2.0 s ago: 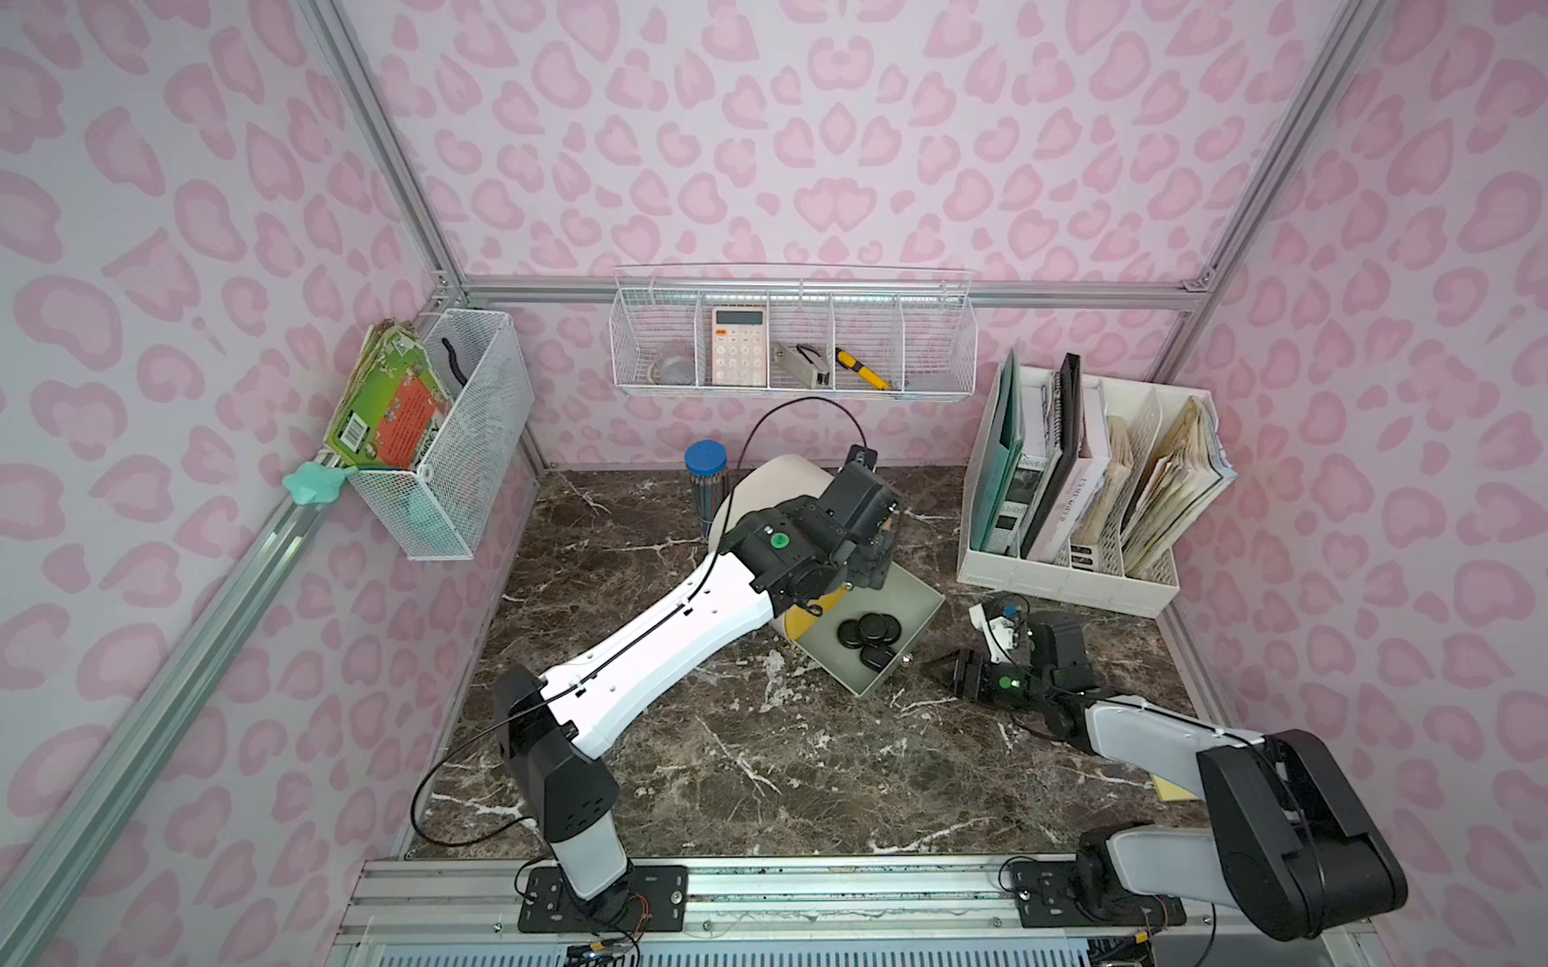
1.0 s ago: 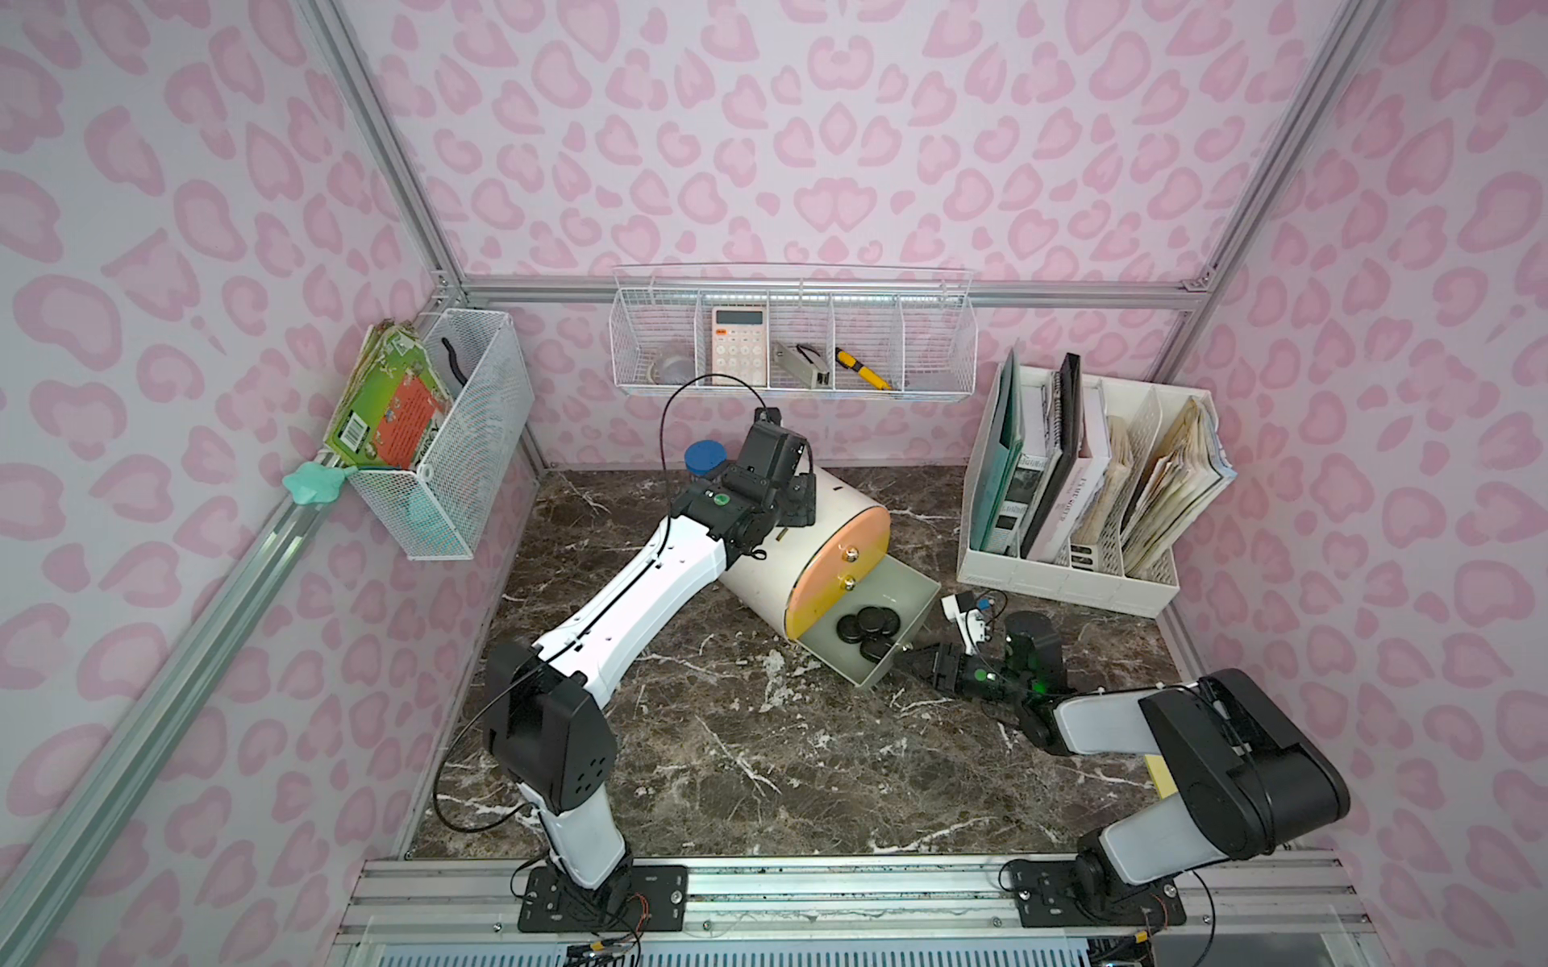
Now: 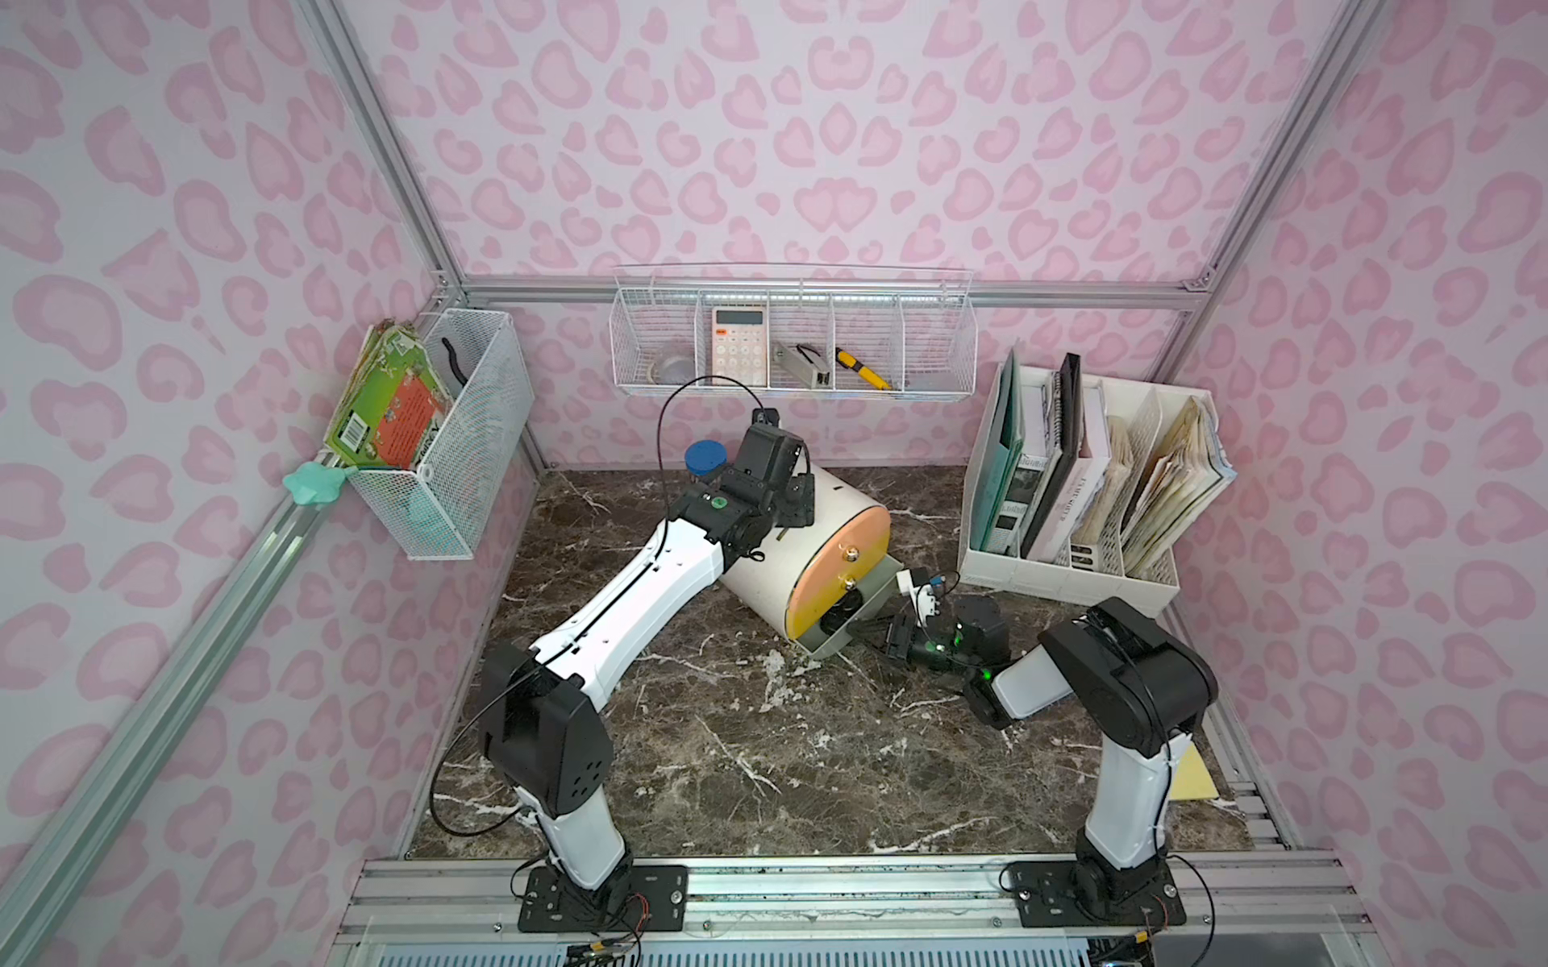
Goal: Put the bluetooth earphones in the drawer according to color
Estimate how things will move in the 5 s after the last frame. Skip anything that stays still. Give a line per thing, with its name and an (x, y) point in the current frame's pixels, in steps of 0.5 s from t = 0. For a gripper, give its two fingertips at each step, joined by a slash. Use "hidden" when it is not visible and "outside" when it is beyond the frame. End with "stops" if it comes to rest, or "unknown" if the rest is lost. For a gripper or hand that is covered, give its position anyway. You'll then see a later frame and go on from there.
round white drawer cabinet: (801, 544) (801, 544) (801, 544) (801, 544) (801, 544) (801, 544) (801, 544) (801, 544) (799, 547) (793, 562) (782, 592)
grey-green drawer: (837, 597) (822, 587) (815, 582) (813, 580) (813, 580) (813, 580) (813, 580) (813, 580) (811, 584) (804, 600) (785, 633)
robot's left gripper: (758, 496)/(807, 497) (759, 495)/(808, 496) (759, 502)/(808, 502) (759, 504)/(808, 505) (760, 511)/(809, 512) (759, 515)/(808, 515) (760, 520)/(809, 519) (708, 567)/(776, 563) (651, 632)/(715, 609) (634, 619)/(686, 581) (652, 603)/(700, 567)
robot's right gripper: (849, 627)/(853, 631) (837, 610)/(840, 614) (872, 615)/(878, 620) (853, 599)/(857, 604) (862, 579)/(867, 583) (873, 564)/(880, 567) (855, 549)/(863, 551) (889, 494)/(908, 497) (860, 454)/(885, 457) (826, 496)/(850, 491) (832, 581)/(852, 567)

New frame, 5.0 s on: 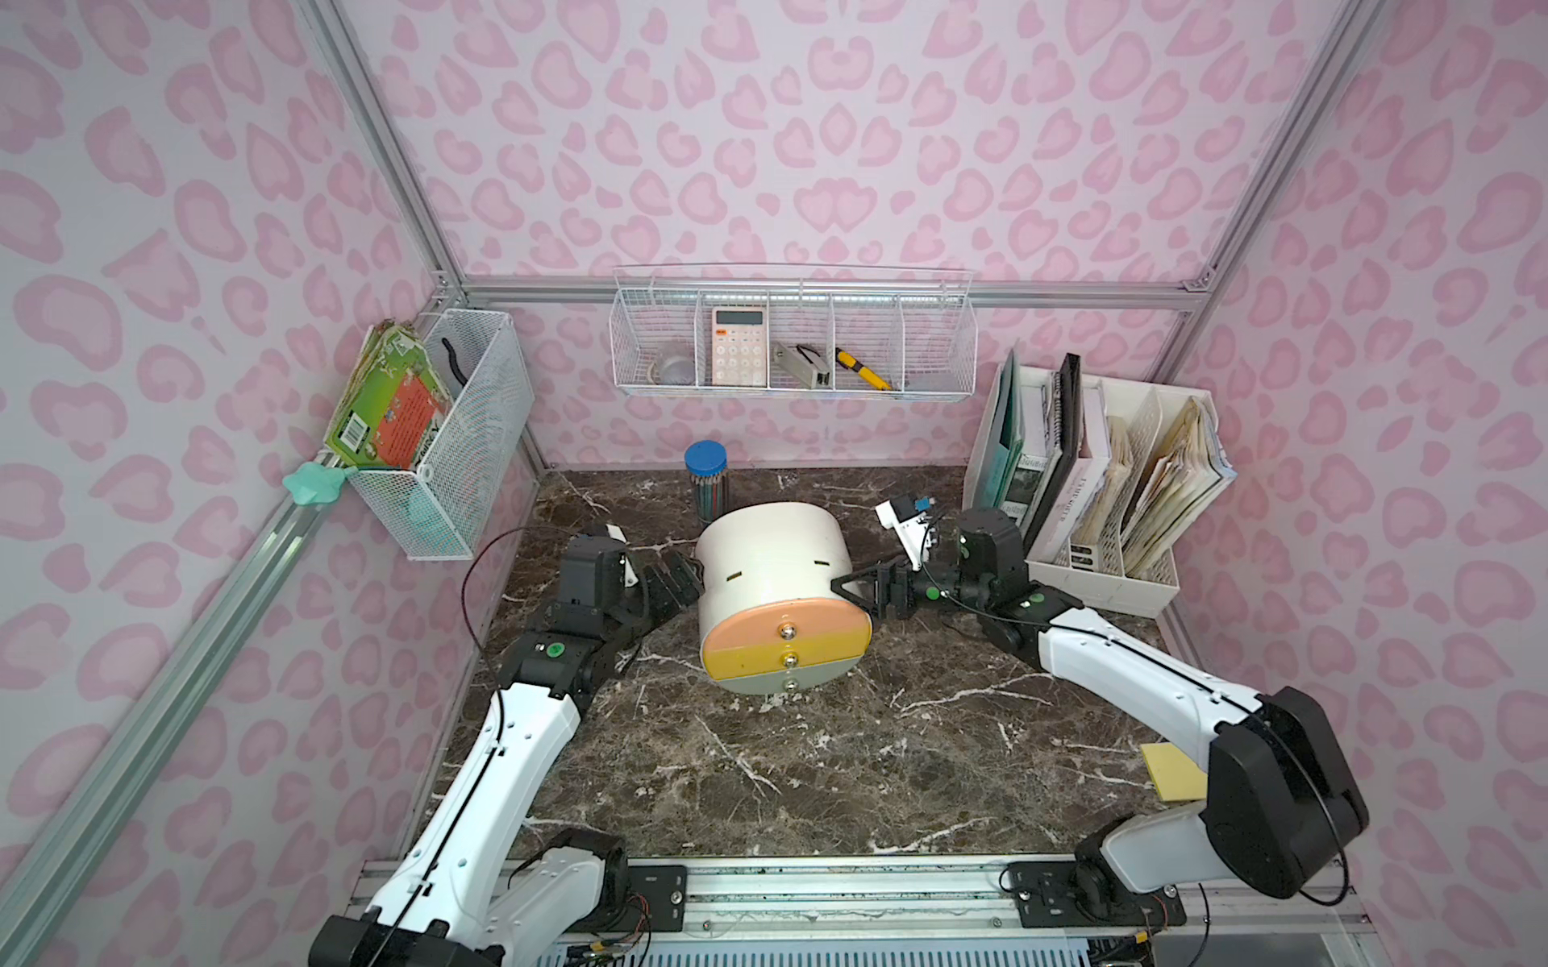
round white drawer cabinet: (781, 595) (796, 593) (815, 597) (826, 608) stops
grey-green drawer: (784, 636) (796, 634) (814, 638) (824, 649) stops
robot's left gripper: (653, 601)/(701, 565) (706, 578)/(743, 546) (742, 578)/(780, 551) (745, 604)/(785, 580) (684, 651)/(735, 623) (623, 674)/(682, 643) (573, 641)/(634, 609) (576, 623)/(638, 603) (574, 609)/(635, 593) stops
robot's right gripper: (834, 586)/(854, 572) (900, 563)/(926, 564) (899, 584)/(925, 586) (908, 605)/(938, 606) (955, 597)/(996, 595) (1012, 596)/(1079, 589) (1038, 598)/(1106, 603) (1041, 602)/(1104, 611) (1021, 597)/(1083, 601) (1032, 600)/(1101, 604) (1032, 585)/(1098, 589)

